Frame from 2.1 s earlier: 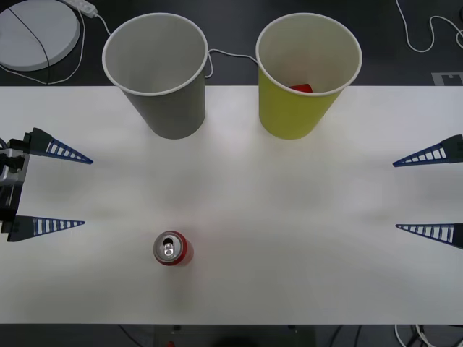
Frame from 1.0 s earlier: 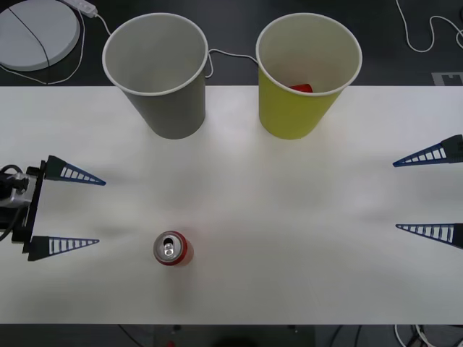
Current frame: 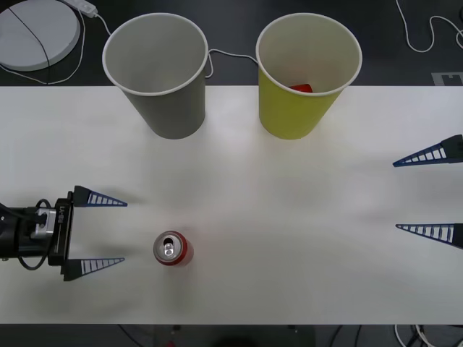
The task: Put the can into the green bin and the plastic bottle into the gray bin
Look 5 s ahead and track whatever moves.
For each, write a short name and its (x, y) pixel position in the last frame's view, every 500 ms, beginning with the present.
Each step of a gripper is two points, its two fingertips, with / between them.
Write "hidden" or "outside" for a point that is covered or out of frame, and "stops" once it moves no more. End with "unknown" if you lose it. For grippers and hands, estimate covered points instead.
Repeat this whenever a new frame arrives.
red soda can: (171, 248) (171, 248) (171, 248) (171, 248) (172, 249) (169, 247) (156, 233) (142, 220) (126, 204) (107, 186) (104, 171)
left gripper: (127, 205)/(124, 259) (144, 213)/(143, 267) (159, 219)/(159, 272) (171, 224)/(172, 271) (182, 230)/(183, 268) (187, 232)/(188, 263) (170, 219)/(171, 248) (153, 206)/(154, 234) (135, 190)/(137, 217) (116, 173)/(118, 199) (116, 156)/(117, 187)

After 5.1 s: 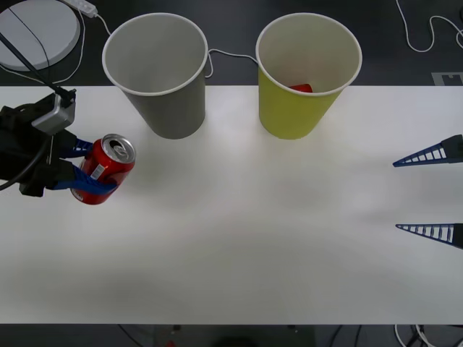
red soda can: (103, 169) (126, 131) (167, 95) (240, 45) (309, 15) (318, 13) (312, 52) (306, 91) stops
left gripper: (116, 154)/(116, 186) (138, 117)/(141, 149) (178, 83)/(182, 116) (247, 32)/(253, 64) (314, 3)/(325, 29) (326, 0)/(338, 21) (322, 0)/(340, 21) (319, 0)/(341, 22) (269, 0)/(286, 32) (201, 25)/(213, 66) (153, 64)/(158, 113)

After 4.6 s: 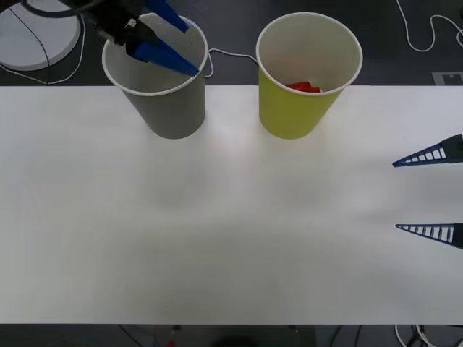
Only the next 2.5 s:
left gripper: (187, 31)/(198, 74) (145, 72)/(148, 123) (107, 112)/(102, 171) (98, 141)/(88, 202) (102, 156)/(92, 215) (110, 160)/(101, 219)

